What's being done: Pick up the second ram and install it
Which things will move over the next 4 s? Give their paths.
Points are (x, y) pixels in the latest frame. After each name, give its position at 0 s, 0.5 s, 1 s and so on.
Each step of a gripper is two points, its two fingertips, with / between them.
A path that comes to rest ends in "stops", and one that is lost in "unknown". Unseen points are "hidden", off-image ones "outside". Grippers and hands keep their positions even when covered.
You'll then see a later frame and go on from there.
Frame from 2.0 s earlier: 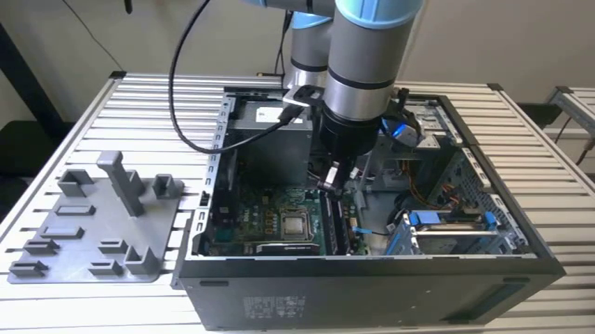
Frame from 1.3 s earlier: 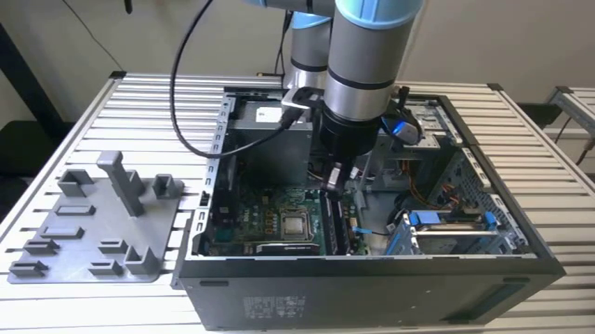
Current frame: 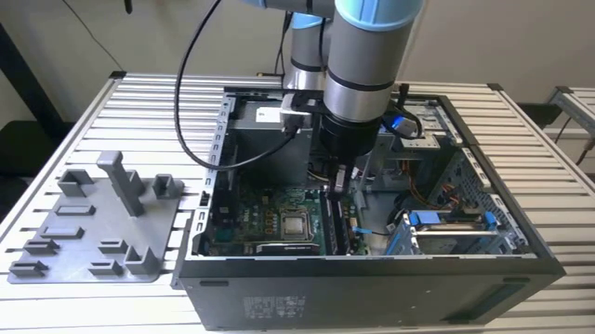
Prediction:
gripper: (335, 196)/(335, 197) (335, 196)/(335, 197) (334, 198)/(334, 198) (333, 201)/(333, 201) (333, 206)/(333, 207) (332, 211)/(332, 211) (332, 214)/(332, 214) (332, 213)/(332, 214) (334, 206)/(334, 206)

